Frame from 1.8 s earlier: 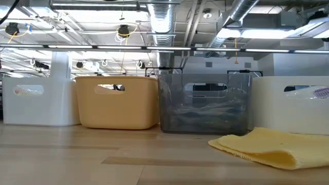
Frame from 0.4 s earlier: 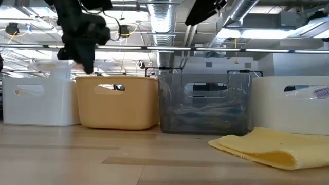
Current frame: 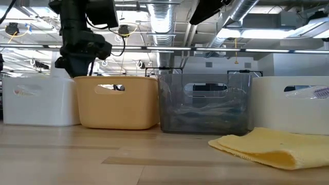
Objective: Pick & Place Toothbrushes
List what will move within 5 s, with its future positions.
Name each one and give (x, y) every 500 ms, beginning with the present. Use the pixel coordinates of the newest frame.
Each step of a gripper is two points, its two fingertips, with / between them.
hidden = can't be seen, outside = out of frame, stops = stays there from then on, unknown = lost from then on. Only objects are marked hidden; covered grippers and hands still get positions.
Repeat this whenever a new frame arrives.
robot's left gripper: (82, 88)/(82, 88) (69, 98)/(71, 98) (80, 77)/(85, 71) (122, 46)/(124, 38) (119, 69)/(122, 67) (116, 97)/(118, 96) (124, 104)/(122, 105) (125, 114)/(123, 116) (126, 112)/(125, 113) (131, 107)/(131, 107) (143, 87)/(143, 87)
robot's right gripper: (191, 23)/(194, 24) (192, 25)/(195, 25) (197, 23)/(199, 23) outside/(193, 4) (196, 47)/(199, 48) (206, 78)/(211, 78) (212, 88)/(214, 87) (205, 85)/(207, 83) stops

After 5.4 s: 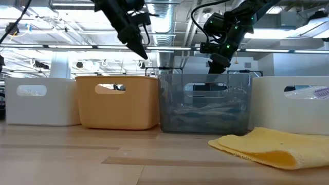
robot's left gripper: (146, 59)/(146, 59) (139, 64)/(139, 64) (128, 55)/(128, 55) (122, 45)/(122, 45) (124, 43)/(124, 43) (125, 39)/(125, 39) (125, 40)/(125, 39) (124, 41)/(124, 40) (119, 45)/(119, 44) (117, 44)/(116, 44) (130, 41)/(130, 41)
robot's right gripper: (205, 84)/(207, 83) (172, 70)/(173, 67) (162, 92)/(160, 88) (167, 104)/(164, 97) (156, 95)/(156, 93) (156, 103)/(157, 101) (150, 96)/(155, 98) (147, 94)/(156, 98) (138, 100)/(151, 104) (139, 104)/(153, 106) (144, 62)/(151, 68)

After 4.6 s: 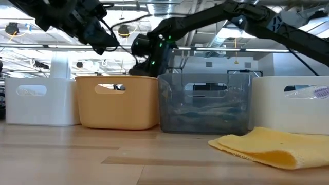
wrapped teal toothbrush: hidden hidden hidden hidden hidden hidden hidden hidden (165, 52) (190, 39) (207, 80)
robot's left gripper: (118, 45)/(118, 45) (134, 42)/(134, 42) (142, 75)/(142, 75) (140, 105)/(140, 105) (144, 107)/(142, 108) (143, 115)/(142, 115) (141, 122)/(141, 123) (146, 98)/(146, 98) (157, 50)/(157, 50) (195, 35)/(194, 36) (200, 83)/(200, 83)
robot's right gripper: (139, 102)/(152, 104) (142, 54)/(149, 61) (164, 25)/(167, 36) (182, 39)/(184, 47) (180, 48)/(181, 56) (179, 46)/(181, 55) (179, 46)/(180, 54) (179, 47)/(181, 55) (200, 40)/(203, 52) (217, 4)/(214, 22) (218, 10)/(215, 26)

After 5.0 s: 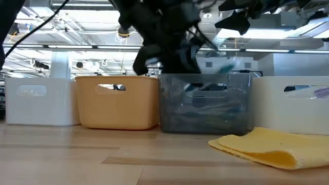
wrapped teal toothbrush: (207, 80) (202, 101) stops
robot's left gripper: (200, 83)/(200, 83) (200, 88)/(194, 93) (201, 42)/(196, 48) (177, 8)/(168, 2) (163, 13)/(153, 3) outside outside outside outside outside outside
robot's right gripper: (218, 10)/(215, 26) (218, 9)/(215, 25) (231, 4)/(224, 24) outside/(296, 10) outside outside outside outside outside outside outside

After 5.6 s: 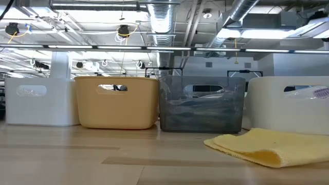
wrapped teal toothbrush: hidden hidden hidden hidden hidden hidden hidden (161, 6) (180, 25) (199, 44) (213, 63)
robot's left gripper: outside outside outside outside outside outside outside outside (206, 66)/(205, 67) (206, 71)/(205, 72) (206, 71)/(204, 72)
robot's right gripper: outside outside outside outside outside outside outside outside outside/(230, 5) outside/(222, 20) outside/(222, 19)

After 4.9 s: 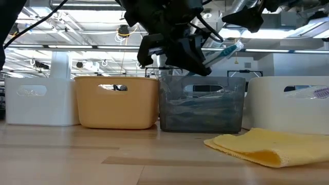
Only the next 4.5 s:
wrapped teal toothbrush: (214, 59) (208, 80) (203, 97) stops
robot's left gripper: (206, 72)/(204, 72) (206, 73)/(203, 74) (200, 83)/(193, 87) (185, 36)/(180, 36) (152, 21)/(149, 19) (140, 23)/(137, 21) (138, 30)/(133, 28) (137, 29)/(132, 27) (136, 31)/(131, 29) (135, 32)/(130, 29)
robot's right gripper: outside/(222, 19) outside/(223, 19) outside/(223, 17) outside/(226, 20) (240, 56)/(253, 62) (247, 86)/(261, 91) (240, 109)/(256, 114) (240, 121)/(257, 125) (232, 121)/(243, 123) (236, 118)/(237, 119)

